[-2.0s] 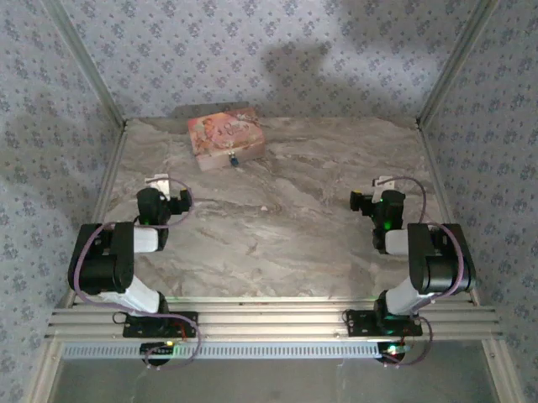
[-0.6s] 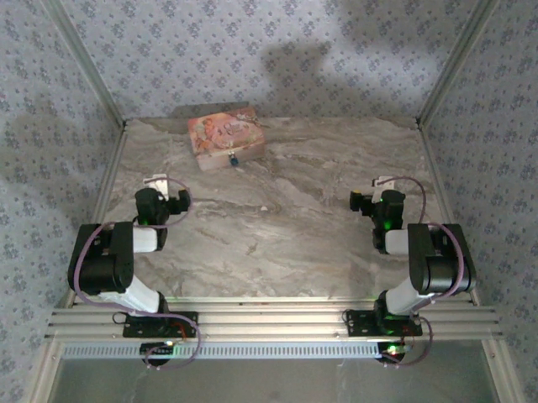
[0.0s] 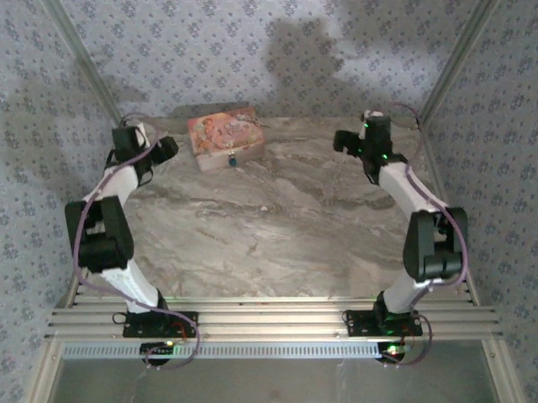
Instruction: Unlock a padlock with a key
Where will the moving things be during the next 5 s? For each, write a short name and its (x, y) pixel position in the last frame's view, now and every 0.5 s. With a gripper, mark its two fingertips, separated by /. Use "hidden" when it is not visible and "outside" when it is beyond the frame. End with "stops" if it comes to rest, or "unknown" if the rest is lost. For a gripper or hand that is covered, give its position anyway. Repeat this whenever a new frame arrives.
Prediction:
pink illustrated box: (226, 139) (226, 139) (227, 139) (238, 145) (247, 153) (255, 161) (262, 169) stops
small blue padlock: (233, 160) (233, 160) (234, 160) (243, 167) (251, 176) (258, 184) (264, 193) stops
robot's left gripper: (155, 153)/(174, 143) (192, 158)/(203, 148) (199, 158)/(205, 152) (203, 159)/(208, 154) (229, 177)/(237, 173) (225, 188)/(239, 184) (208, 211)/(225, 209) (217, 226)/(235, 228) (237, 234)/(251, 237) (250, 241)/(259, 243) (251, 244)/(260, 246)
robot's right gripper: (340, 135)/(368, 140) (282, 137)/(306, 144) (251, 123)/(271, 129) (256, 135)/(265, 138) (287, 158)/(297, 161) (289, 169)/(308, 175) (296, 182)/(317, 188) (285, 210)/(306, 213) (285, 213)/(306, 217) (278, 215)/(299, 219) (277, 217)/(298, 220)

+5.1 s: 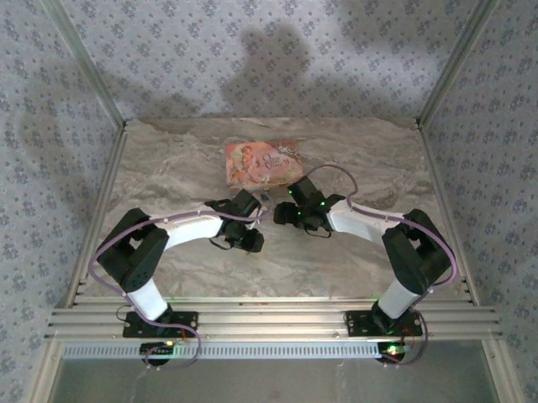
small silver key: (252, 249) hidden hidden hidden hidden hidden hidden hidden hidden (254, 217) (260, 206)
robot's left gripper: (251, 244)/(260, 246) (251, 245)/(258, 247) (251, 247)/(259, 250) (251, 249)/(253, 250) (253, 251)/(253, 251) (254, 249)/(254, 249) (256, 232)/(256, 232) (258, 230)/(258, 230) (257, 232)/(257, 232) (243, 212)/(256, 223) (249, 200)/(259, 205)
robot's right gripper: (277, 217)/(298, 220) (277, 216)/(298, 219) (278, 213)/(299, 217) (278, 212)/(299, 216) (286, 213)/(306, 218) (286, 213)/(304, 220) (270, 216)/(282, 222) (259, 221)/(267, 224) (260, 222)/(260, 222) (268, 204)/(268, 204) (271, 188)/(271, 187)

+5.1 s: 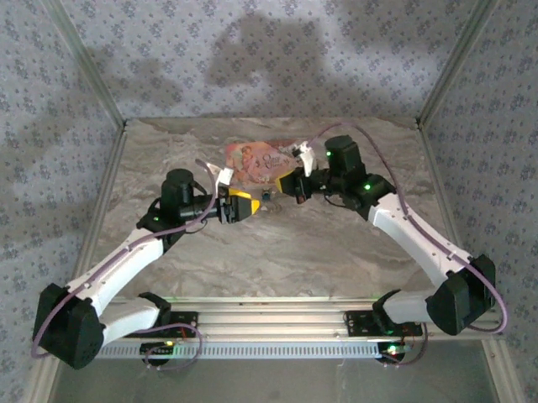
pink illustrated box: (264, 170) (264, 170) (264, 170) (264, 170) (264, 170) (264, 170) (269, 171) (278, 173) (280, 179) (282, 184) (284, 186)
small blue padlock: (266, 195) (266, 195) hidden hidden hidden (267, 195) (270, 195) (277, 196) hidden hidden hidden
small silver key: (261, 203) (268, 191) (270, 193) (269, 195) (250, 191) (223, 185) hidden hidden hidden (240, 196) (239, 197)
robot's left gripper: (251, 196)/(259, 202) (263, 189)/(265, 192) (265, 188)/(266, 193) (269, 196)/(269, 196) (253, 194)/(253, 194) (205, 184)/(205, 184) (222, 176)/(222, 176) (244, 175)/(244, 175) (238, 184)/(238, 184) (236, 193)/(236, 193) (240, 199)/(240, 199)
robot's right gripper: (275, 181)/(275, 181) (274, 181)/(274, 181) (270, 184)/(270, 184) (268, 186)/(268, 186) (265, 186)/(276, 175) (290, 155)/(310, 160) (289, 164)/(302, 168) (305, 174)/(319, 179) (293, 186)/(314, 188) (280, 212)/(299, 213) (273, 215)/(289, 215)

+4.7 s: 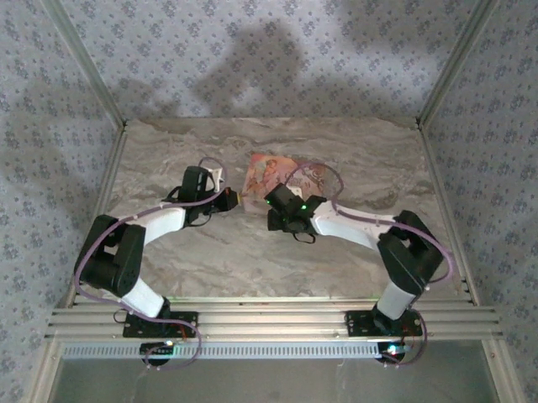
pink illustrated box: (283, 186) (284, 186) (285, 184) (284, 182) (277, 182) (270, 183) stops
small silver key: (240, 196) (238, 198) (234, 199) (238, 207) (249, 215) (256, 217) (257, 215) (261, 216) (263, 212) (262, 209) (263, 207)
robot's left gripper: (239, 197)/(239, 197) (238, 200)/(238, 200) (232, 201)/(232, 201) (234, 208)/(234, 208) (249, 221)/(249, 221) (255, 219)/(255, 219) (256, 217)/(256, 217) (260, 219)/(260, 219) (261, 215)/(261, 215) (261, 211)/(261, 211) (261, 209)/(261, 209)
robot's right gripper: (273, 221)/(293, 221) (273, 210)/(288, 212) (278, 210)/(286, 211) (279, 209)/(284, 209) (273, 210)/(277, 211) (267, 204)/(271, 205) (268, 202)/(271, 203) (266, 200)/(270, 202) stops

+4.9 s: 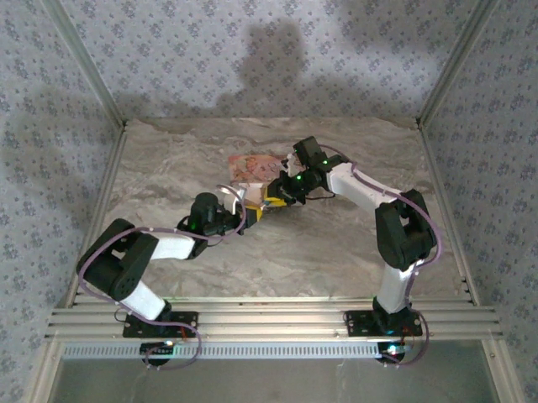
pink illustrated box: (266, 181) (267, 181) (268, 181) (269, 182) (272, 182) (276, 180) (280, 179) stops
small blue padlock: (266, 201) (266, 201) (267, 202) (268, 204) (269, 204) hidden hidden (281, 206) hidden hidden (281, 206)
small silver key: (263, 207) (263, 207) (262, 206) (262, 206) (261, 207) (256, 208) (250, 208) (250, 201) (259, 199) (261, 196) (263, 196)
robot's left gripper: (262, 210)/(262, 210) (262, 209)/(262, 209) (261, 208)/(261, 208) (261, 205)/(261, 205) (261, 206)/(261, 206) (258, 211)/(258, 211) (247, 208)/(247, 208) (247, 200)/(247, 200) (256, 196)/(256, 196) (259, 198)/(259, 198) (261, 199)/(261, 199)
robot's right gripper: (265, 198)/(268, 200) (265, 198)/(268, 200) (265, 198)/(268, 200) (266, 201)/(270, 203) (267, 200)/(270, 202) (271, 200)/(275, 202) (271, 208)/(287, 213) (272, 200)/(288, 207) (257, 196)/(268, 206) (259, 192)/(267, 201) (260, 189)/(265, 195)

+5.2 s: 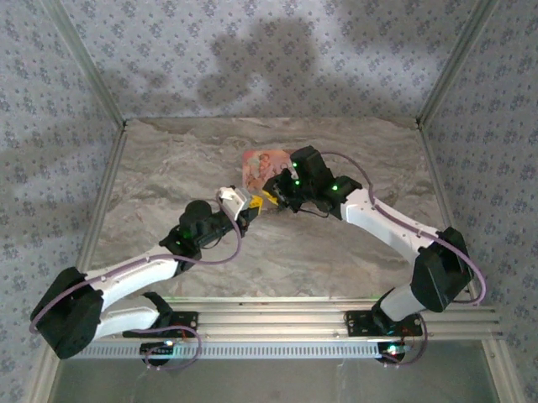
small silver key: (263, 196) (268, 193) (266, 187) (266, 175) (260, 178) (257, 178) (257, 177) (257, 182) (254, 189) (256, 188) (259, 183)
robot's left gripper: (262, 199)/(262, 199) (267, 198)/(267, 198) (266, 198)/(274, 208) (249, 192)/(253, 195) (256, 182)/(257, 185) (263, 181)/(263, 184) (264, 184)/(264, 184) (261, 186)/(261, 186) (260, 189)/(260, 189) (258, 190)/(260, 194) (256, 184)/(257, 188)
robot's right gripper: (262, 190)/(265, 193) (268, 188)/(268, 189) (261, 178)/(261, 178) (264, 169)/(264, 169) (258, 172)/(258, 172) (253, 173)/(253, 173) (253, 171)/(258, 171) (259, 173)/(267, 171) (254, 183)/(259, 182) (256, 182)/(256, 182) (260, 176)/(260, 176)

